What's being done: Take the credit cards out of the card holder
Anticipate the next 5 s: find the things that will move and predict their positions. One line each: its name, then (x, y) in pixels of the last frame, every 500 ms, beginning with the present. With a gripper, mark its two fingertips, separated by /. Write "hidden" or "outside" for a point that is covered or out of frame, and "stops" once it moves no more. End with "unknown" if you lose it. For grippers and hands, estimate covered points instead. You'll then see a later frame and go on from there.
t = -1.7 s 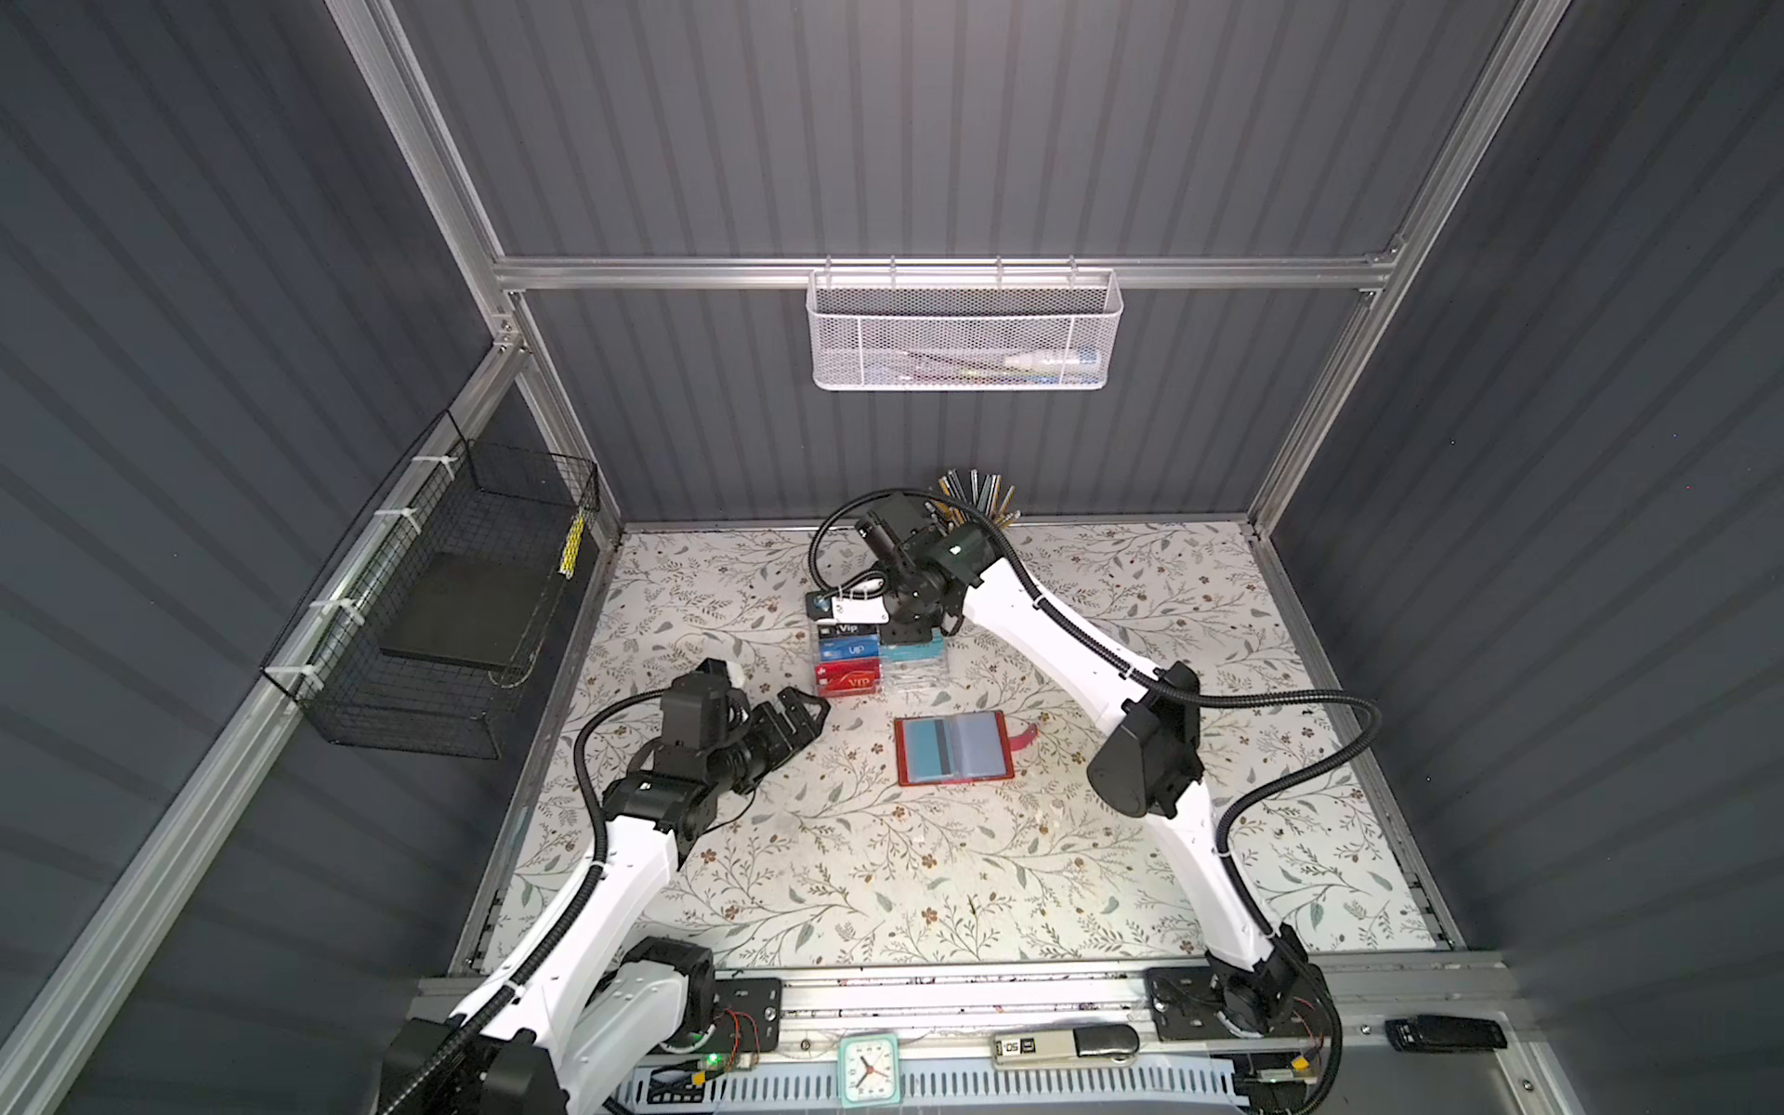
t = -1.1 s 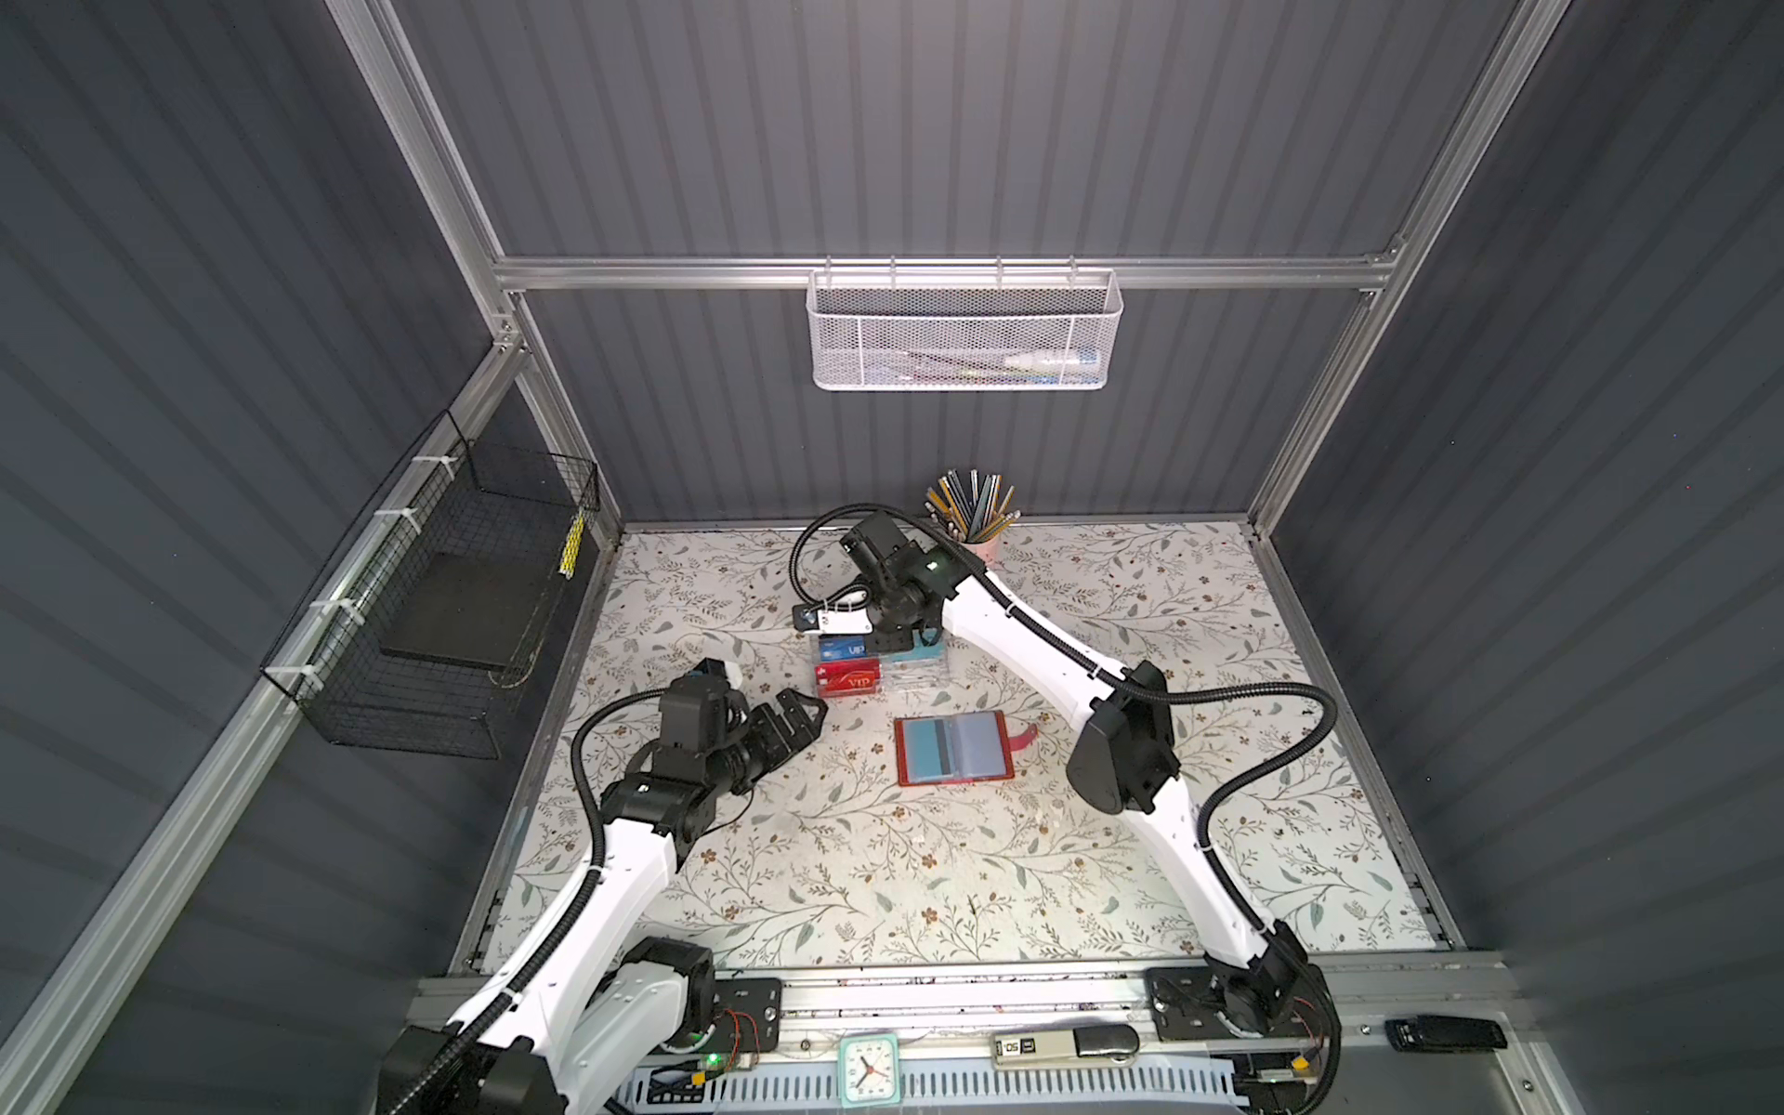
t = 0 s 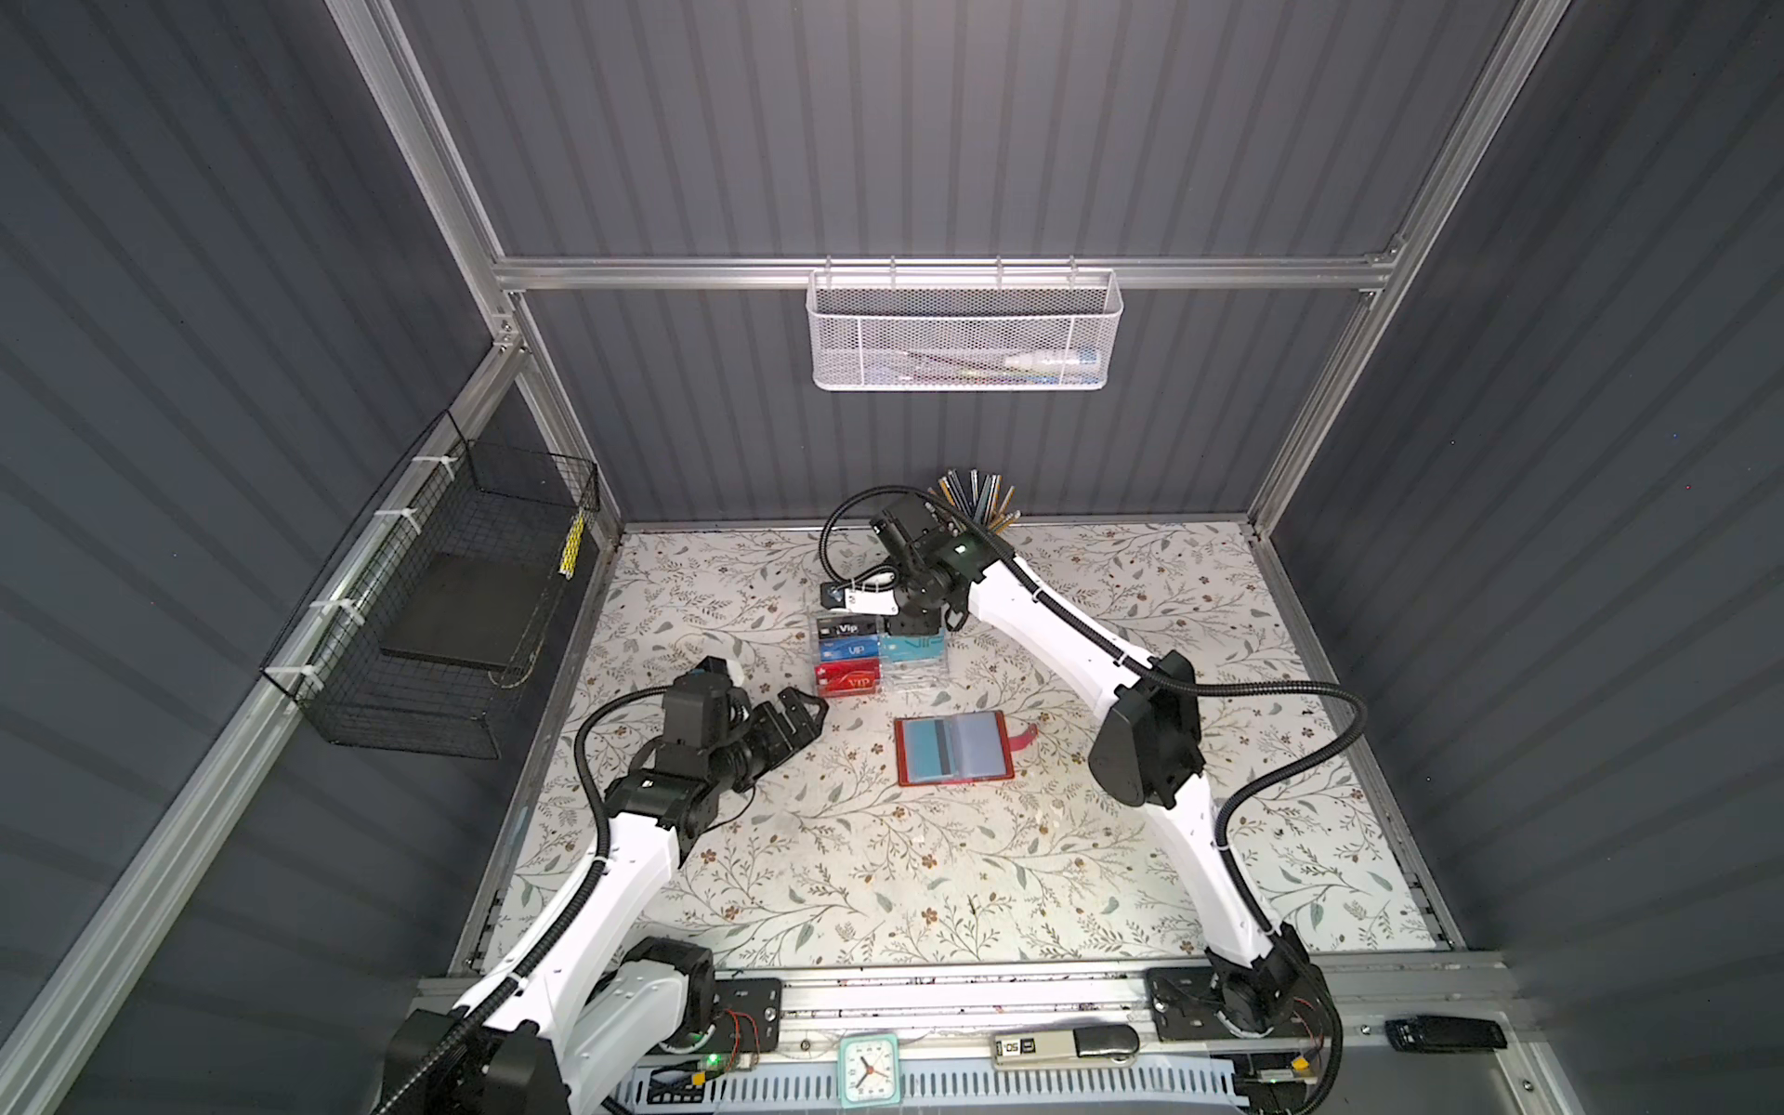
robot's right gripper: (888, 611)/(888, 608) (922, 611)/(922, 608) (937, 619)/(936, 616) (935, 617)/(935, 614) (933, 618)/(933, 608) (933, 616)/(932, 601) (930, 606)/(930, 588) (929, 595)/(929, 575) (939, 597)/(972, 534) (942, 629)/(994, 589) (938, 617)/(994, 585)

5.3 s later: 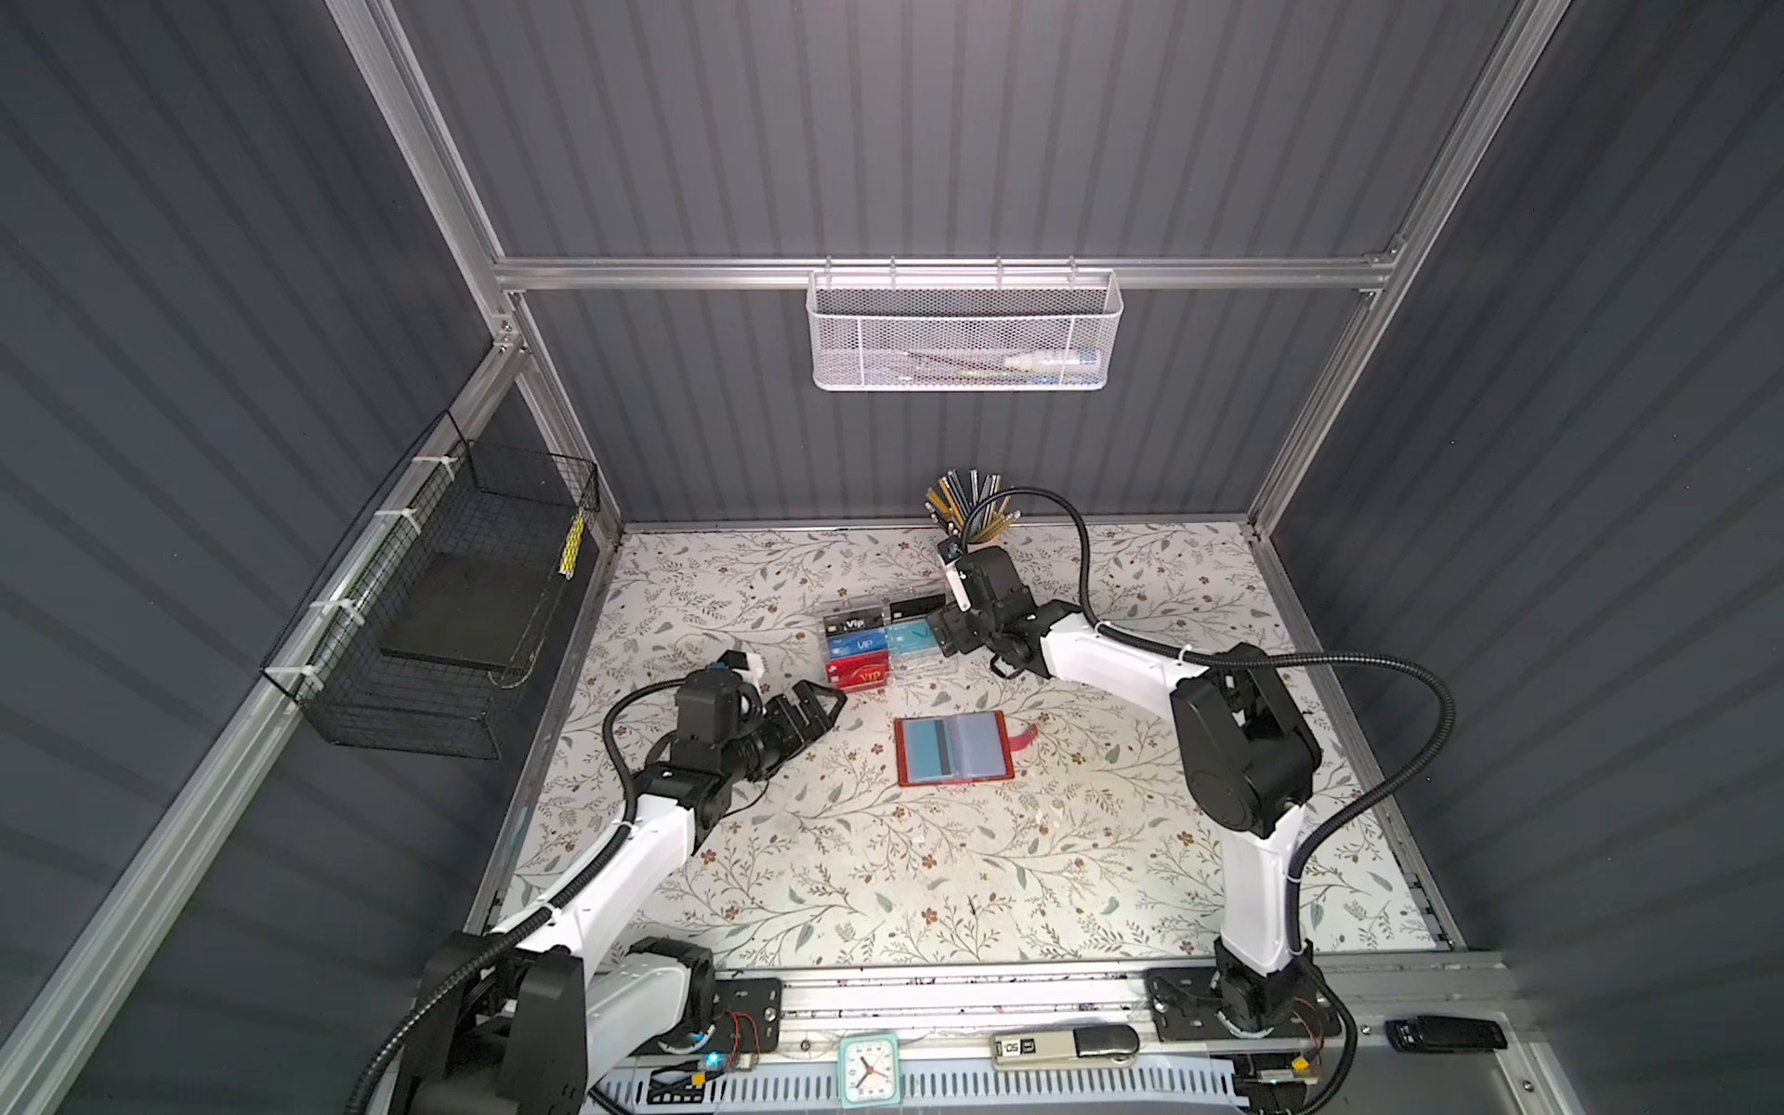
robot's left gripper: (802, 732)/(844, 697) (802, 733)/(844, 698) (802, 734)/(844, 699) (814, 744)/(856, 712) (860, 773)/(902, 742) (877, 765)/(918, 733) (904, 754)/(944, 722) (907, 752)/(948, 720) (904, 751)/(946, 718) (913, 744)/(950, 709) (917, 741)/(953, 705)
robot's right gripper: (938, 619)/(993, 588) (928, 602)/(984, 574) (931, 604)/(988, 577) (981, 631)/(1048, 617) (964, 732)/(1020, 727) (951, 740)/(1004, 736) (958, 741)/(1009, 741) (957, 739)/(1006, 739) (956, 737)/(1003, 737) stops

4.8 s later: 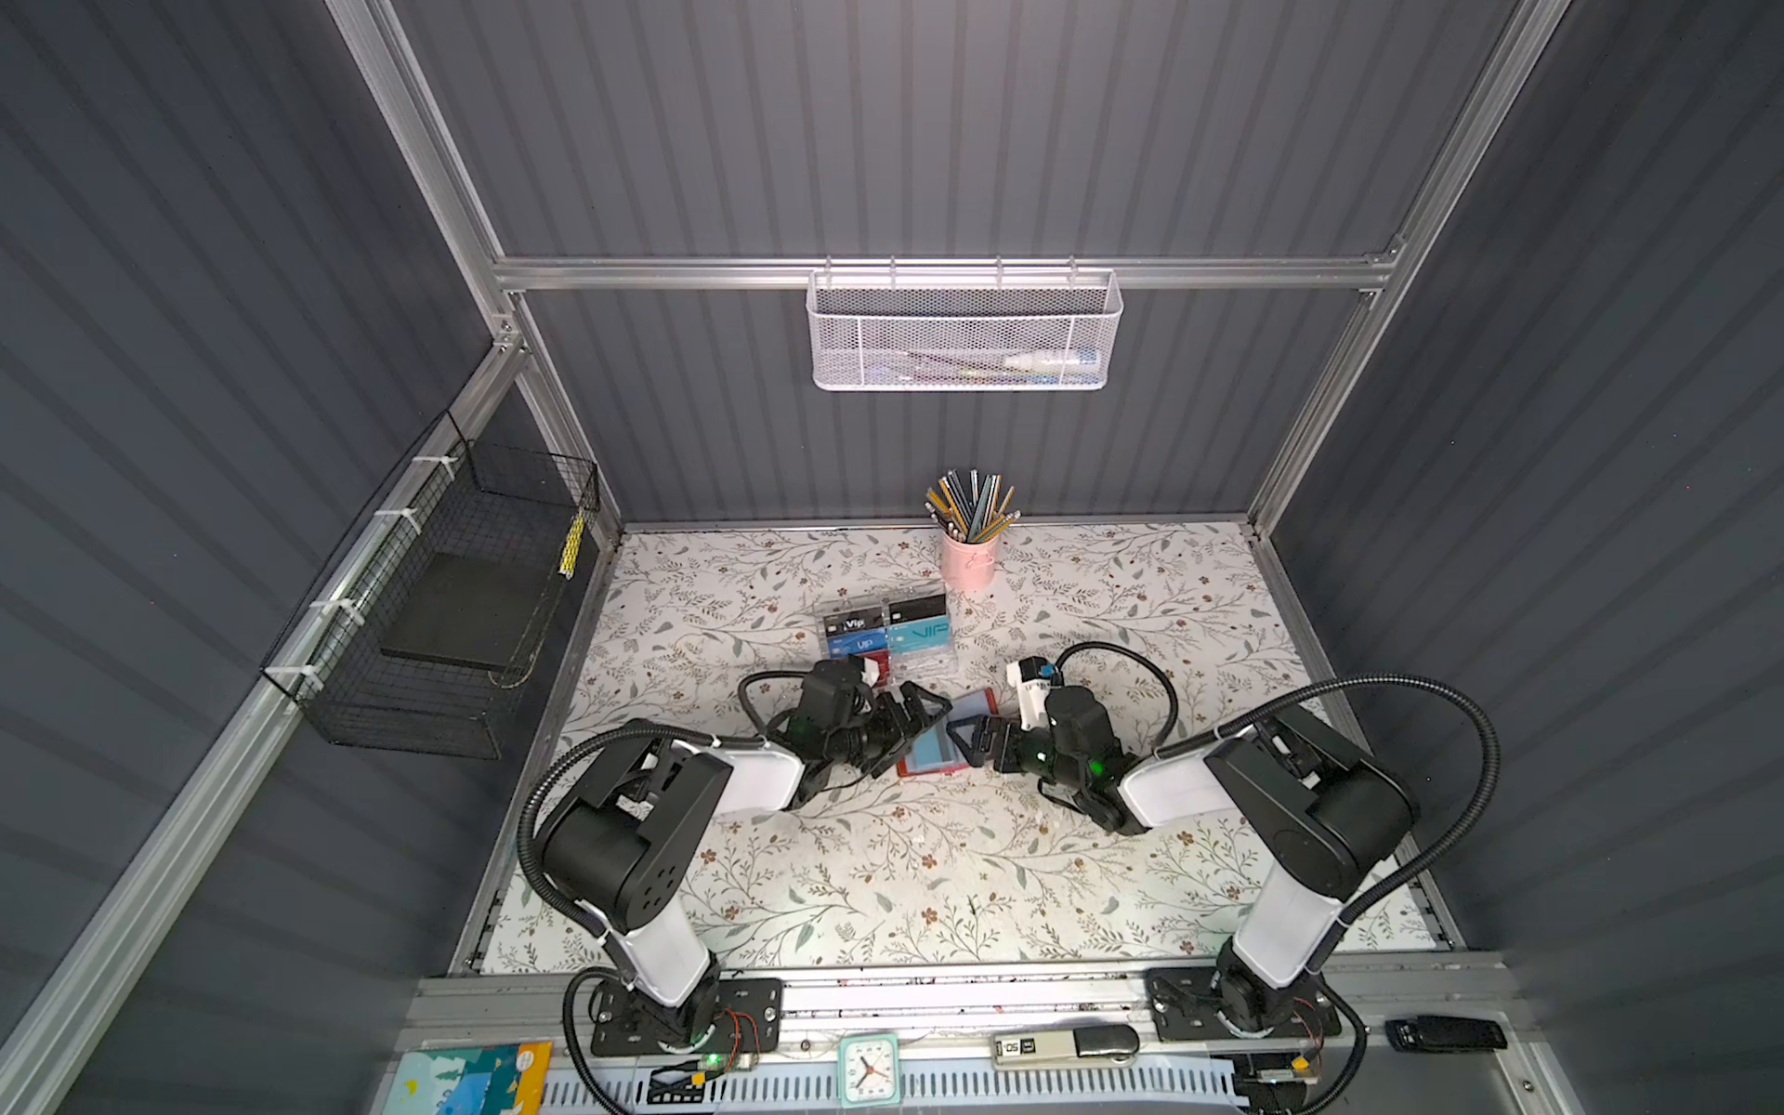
red card holder: (945, 733) (942, 733) (942, 730) (943, 745) (951, 756) (964, 764) (978, 773) (977, 775) (971, 777) stops
teal credit card: (926, 739) (926, 736) (928, 733) hidden (978, 761) (989, 767) (1003, 775) (1002, 775) (996, 776) stops
robot's left gripper: (915, 743)/(951, 707) (919, 741)/(954, 705) (925, 731)/(961, 695) (944, 717)/(981, 684) (969, 736)/(1007, 702) (974, 729)/(1011, 694) (955, 724)/(993, 690) (946, 747)/(985, 713) stops
robot's right gripper: (948, 731)/(992, 731) (946, 730)/(989, 731) (947, 734)/(990, 734) (956, 749)/(996, 749) (976, 765)/(1016, 766) (982, 771)/(1022, 772) (1007, 782)/(1055, 784) (1013, 760)/(1064, 759) (986, 782)/(1035, 782) (982, 772)/(1021, 774) (1020, 763)/(1061, 765)

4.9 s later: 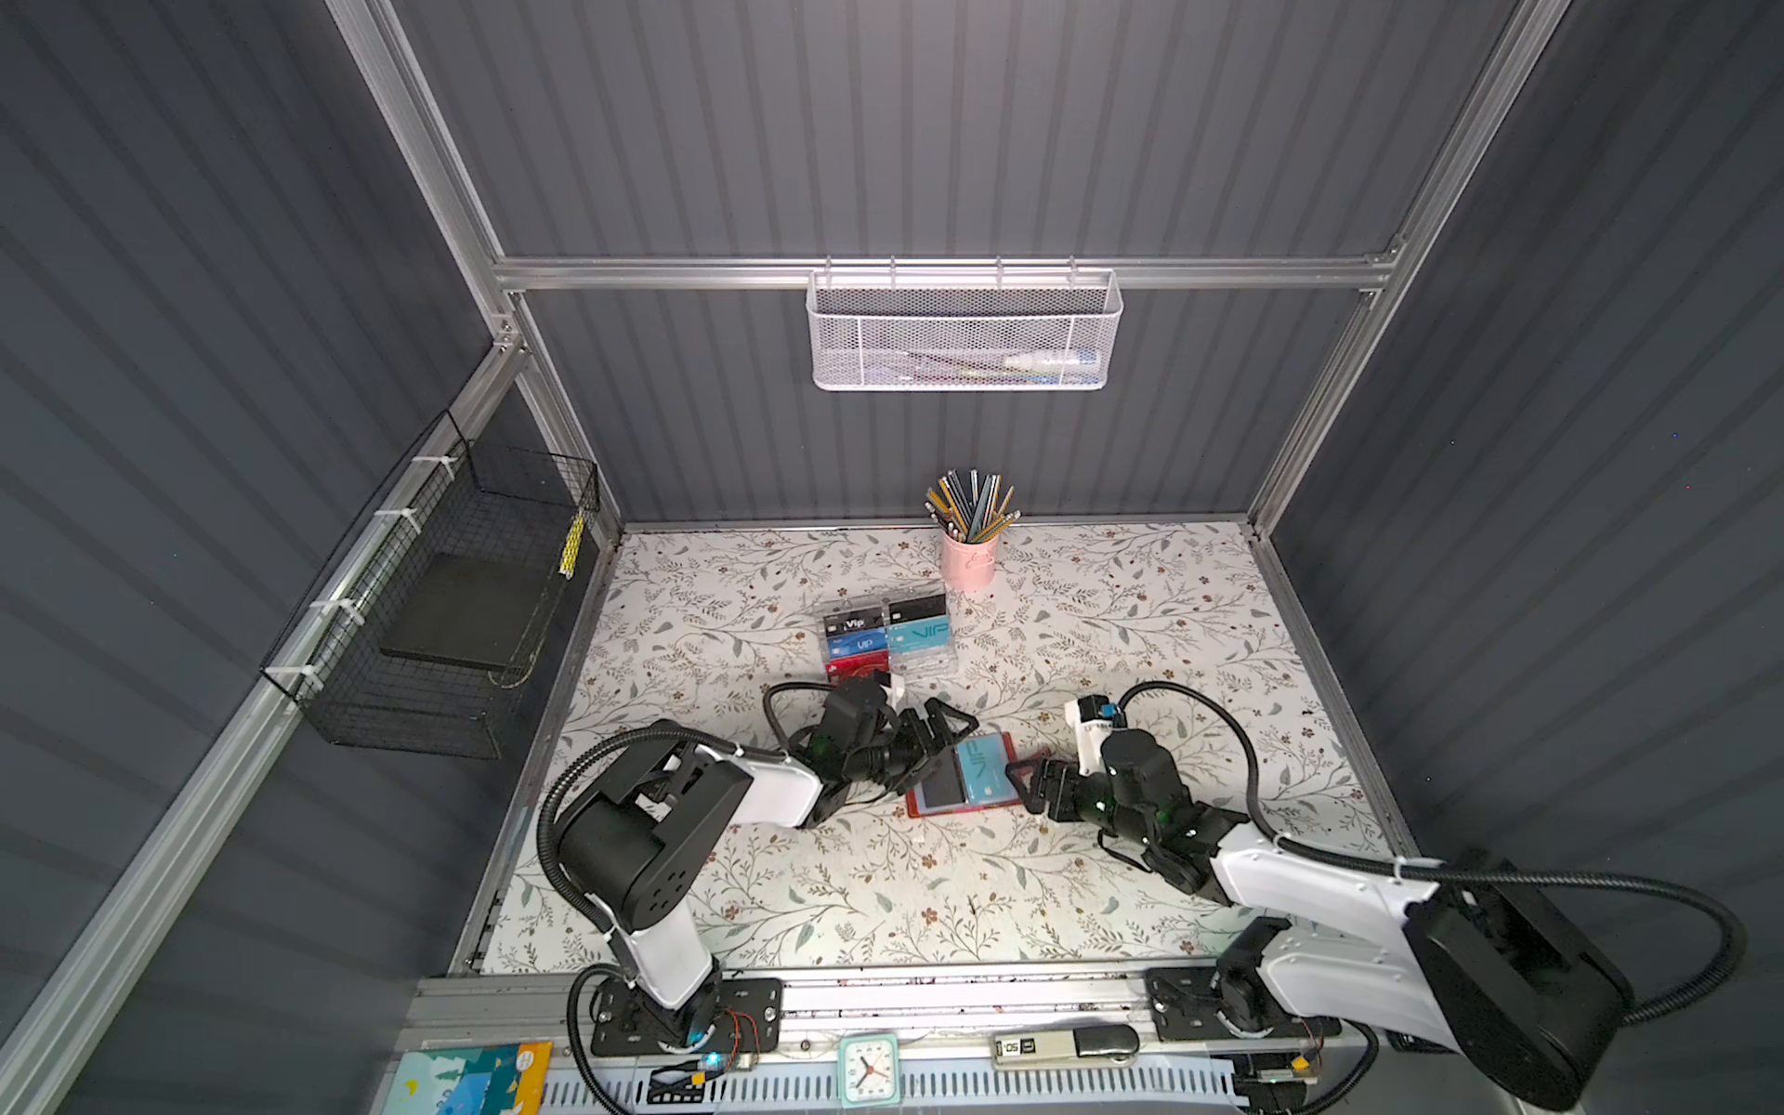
robot's right gripper: (1008, 769)/(1049, 770) (1021, 763)/(1062, 764) (1020, 760)/(1035, 759) (1019, 756)/(1022, 756) (1012, 753)/(1015, 753) (1007, 753)/(1010, 753) (1002, 749)/(1005, 749) (997, 748)/(1000, 748) (993, 747)/(996, 747) stops

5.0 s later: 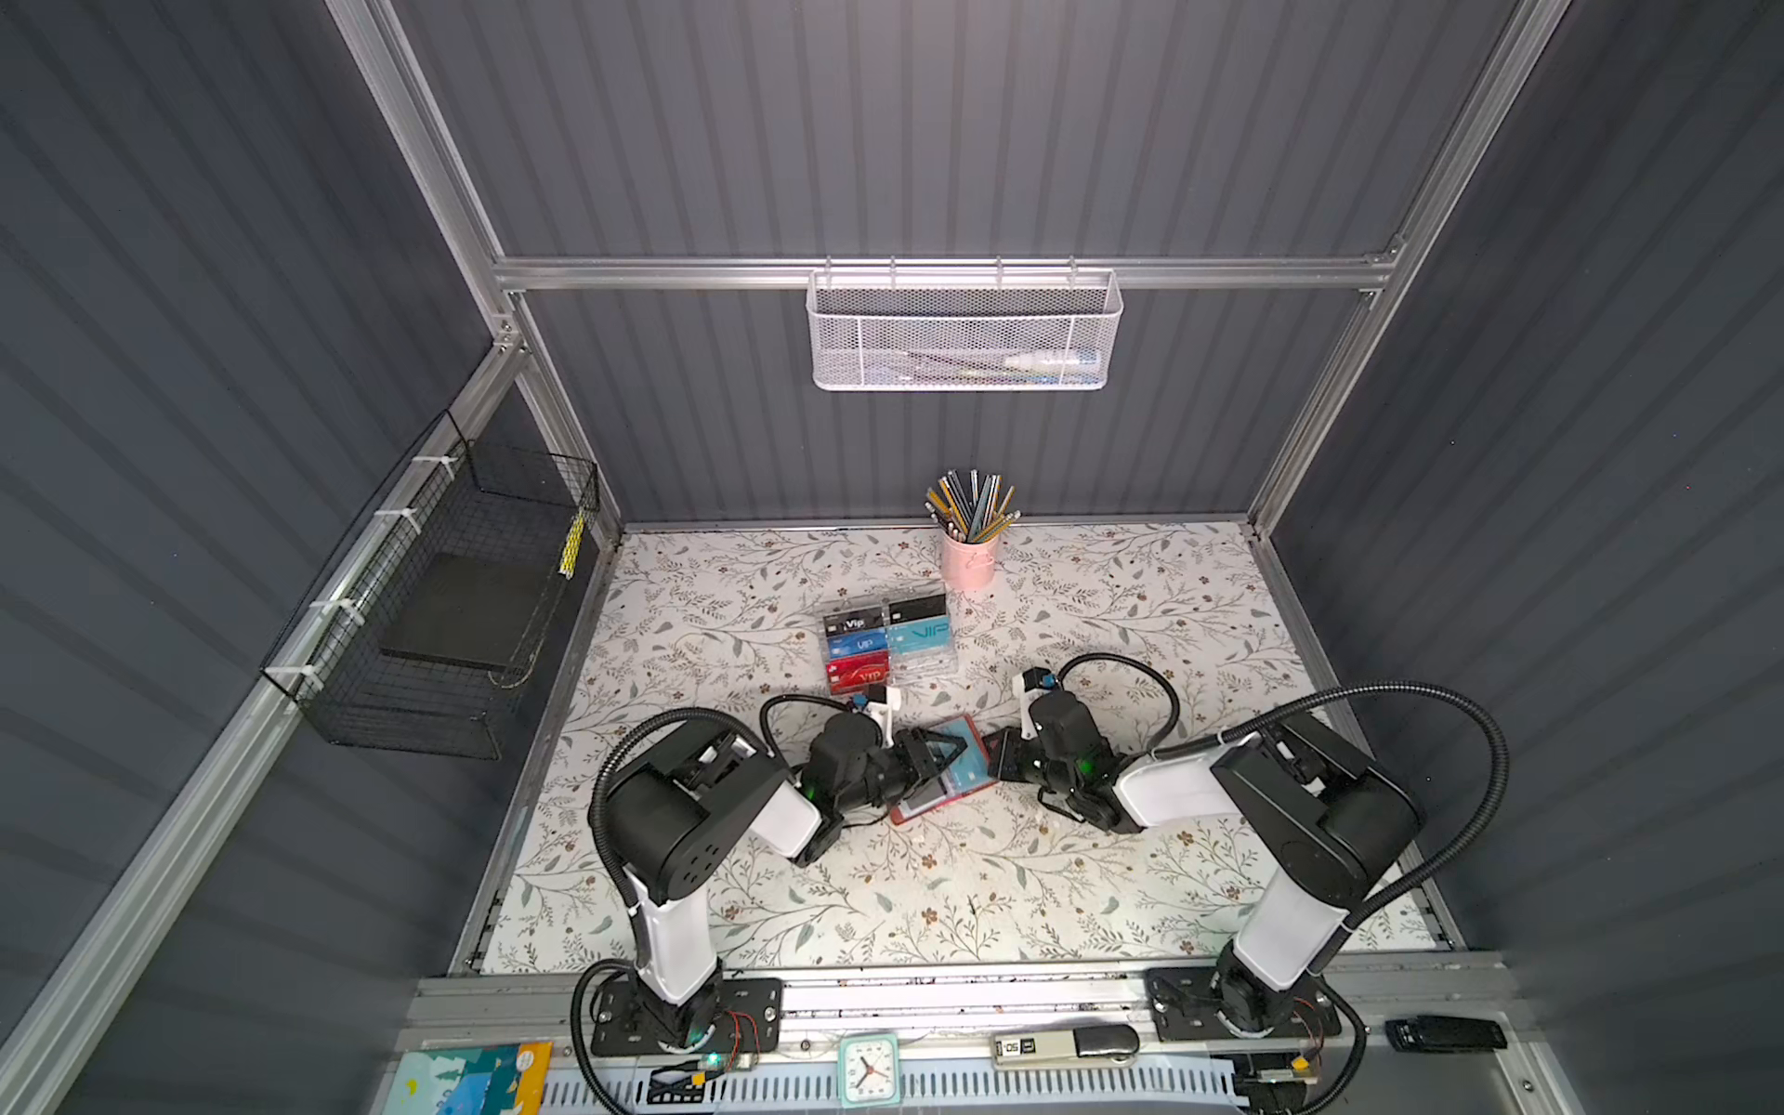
teal credit card: (959, 758) (955, 760) (951, 758) (950, 759) (948, 761) (947, 760) (945, 758) (926, 755) (917, 750) (895, 733) (907, 695)
robot's left gripper: (955, 756)/(966, 745) (948, 763)/(957, 754) (936, 753)/(943, 745) (933, 756)/(940, 749) (930, 765)/(935, 760) (931, 763)/(932, 763) (932, 757)/(933, 756) (918, 756)/(919, 756) (912, 749)/(913, 748) (890, 732)/(891, 732) (893, 698)/(894, 698)
robot's right gripper: (983, 745)/(986, 745) (982, 745)/(985, 745) (982, 745)/(985, 745) (982, 745)/(985, 745) (982, 745)/(985, 745) (981, 745)/(984, 745) (986, 745)/(988, 745) (995, 744)/(998, 744) (1001, 740)/(1004, 741) (1000, 743)/(1030, 745) (1003, 734)/(1059, 739)

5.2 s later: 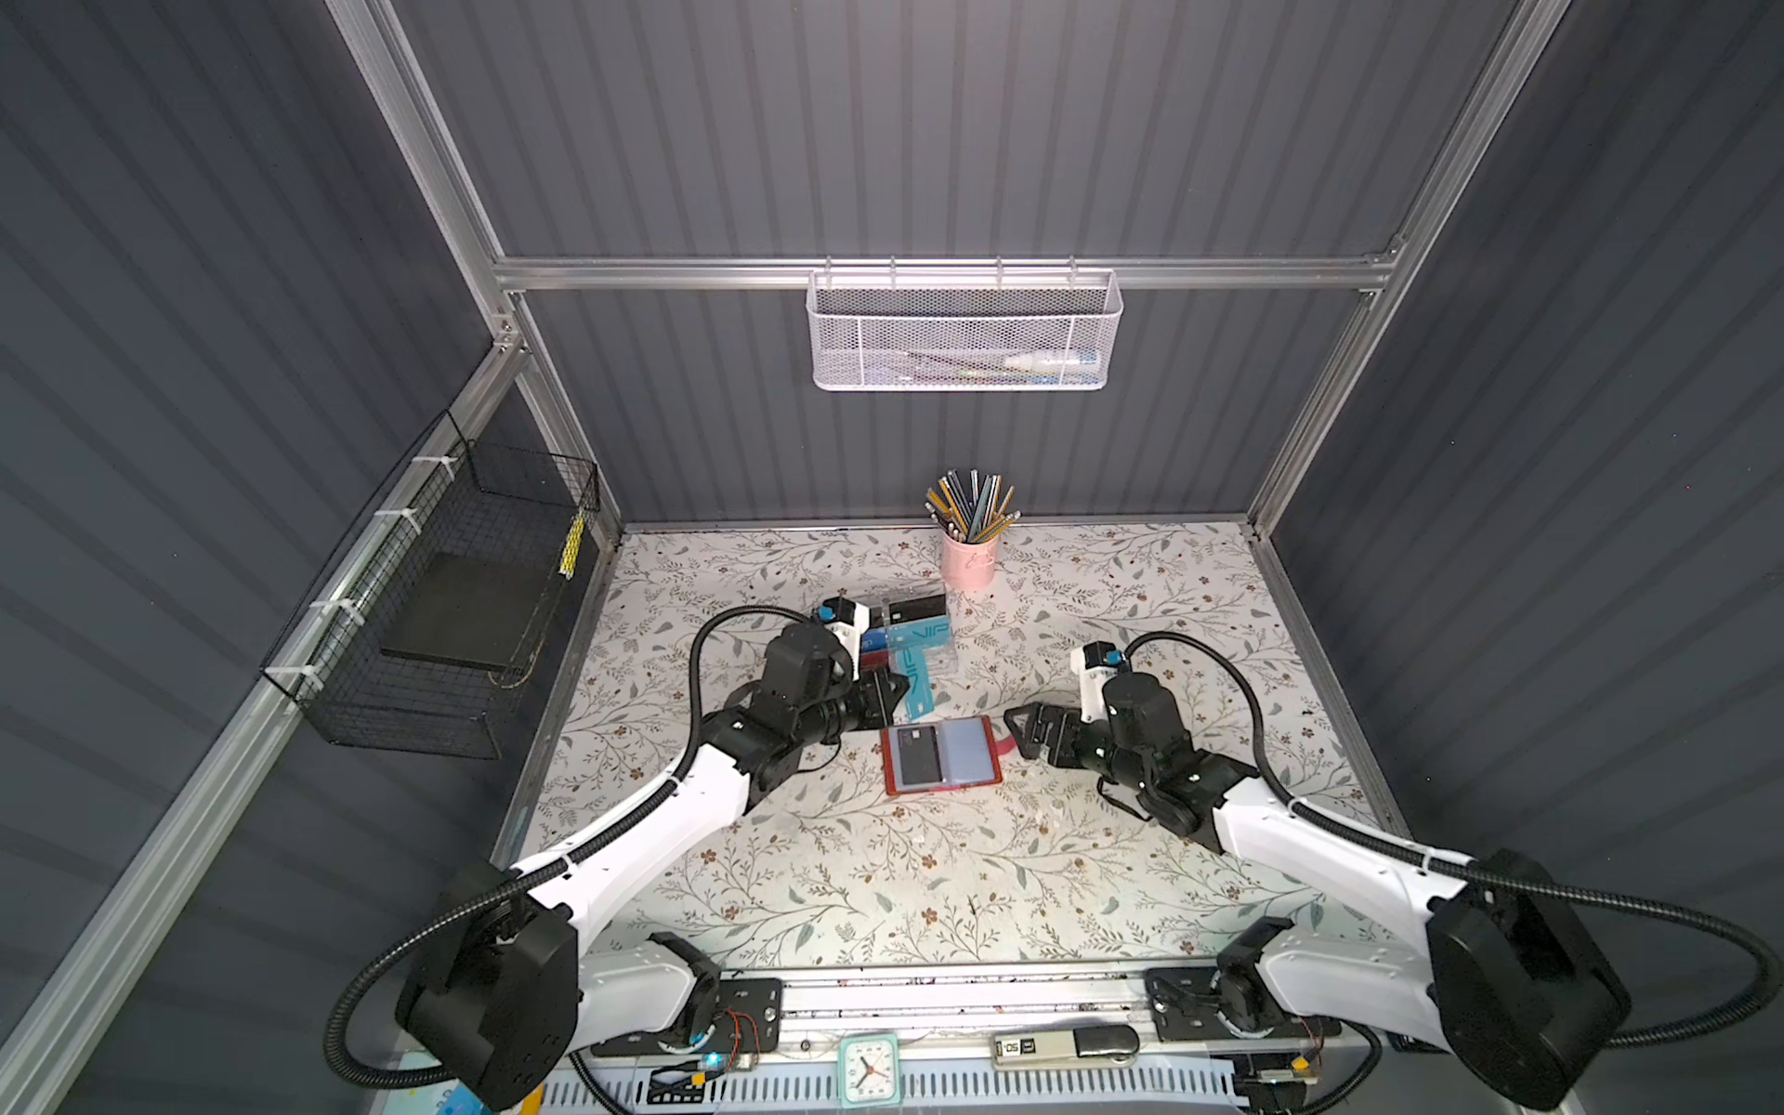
teal credit card: (911, 680) (942, 636) (948, 610) (948, 610) (951, 607) (953, 605) (990, 588) (996, 579) stops
robot's left gripper: (907, 683)/(909, 683) (932, 639)/(933, 639) (937, 618)/(938, 618) (941, 617)/(942, 616) (945, 618)/(946, 617) (945, 624)/(950, 618) (950, 625)/(960, 611) (983, 625)/(991, 612) (1004, 622)/(1009, 614) (999, 612)/(1003, 607) (1005, 605)/(1005, 605)
robot's right gripper: (1007, 715)/(1061, 720) (987, 661)/(1026, 673) (971, 633)/(987, 644) (966, 620)/(974, 627) (974, 614)/(977, 616) (975, 609)/(976, 610) (1009, 598)/(1009, 599) (1014, 589)/(1014, 590) stops

